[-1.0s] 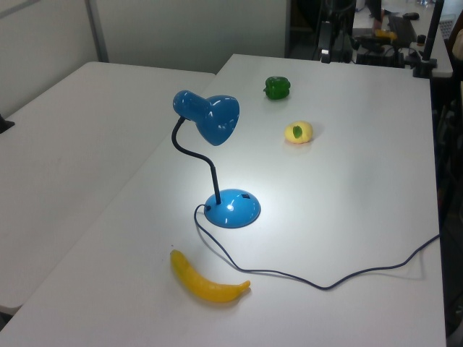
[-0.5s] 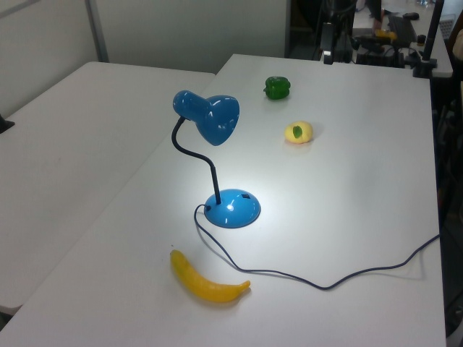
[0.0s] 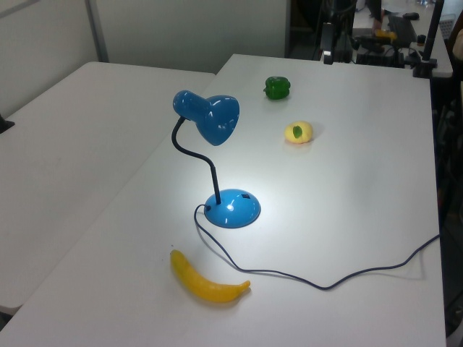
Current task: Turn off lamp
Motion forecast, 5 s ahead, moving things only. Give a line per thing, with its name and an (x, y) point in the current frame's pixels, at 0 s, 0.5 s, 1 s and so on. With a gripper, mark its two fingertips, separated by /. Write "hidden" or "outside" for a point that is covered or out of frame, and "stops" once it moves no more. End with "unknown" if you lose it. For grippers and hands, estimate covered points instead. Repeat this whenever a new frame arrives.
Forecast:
robot gripper: (328, 63)/(330, 54) (333, 61)/(333, 56) (321, 77)/(322, 74) (300, 104)/(301, 102) (273, 140)/(274, 137) (261, 163)/(262, 160) (250, 181)/(251, 178) (246, 190)/(248, 187) (248, 197)/(249, 195) (249, 198)/(250, 195) (251, 199)/(252, 196)

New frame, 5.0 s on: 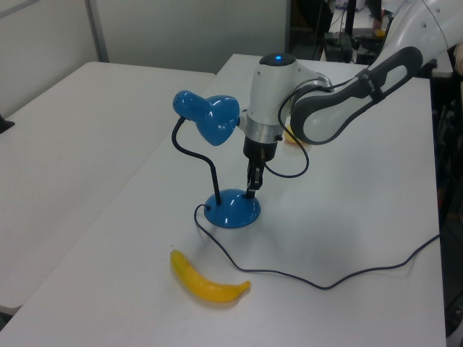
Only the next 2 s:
robot gripper: (250, 198)/(250, 195) (267, 195)/(268, 192) (287, 163)/(287, 160) (308, 111)/(309, 108) (325, 73)/(326, 71)

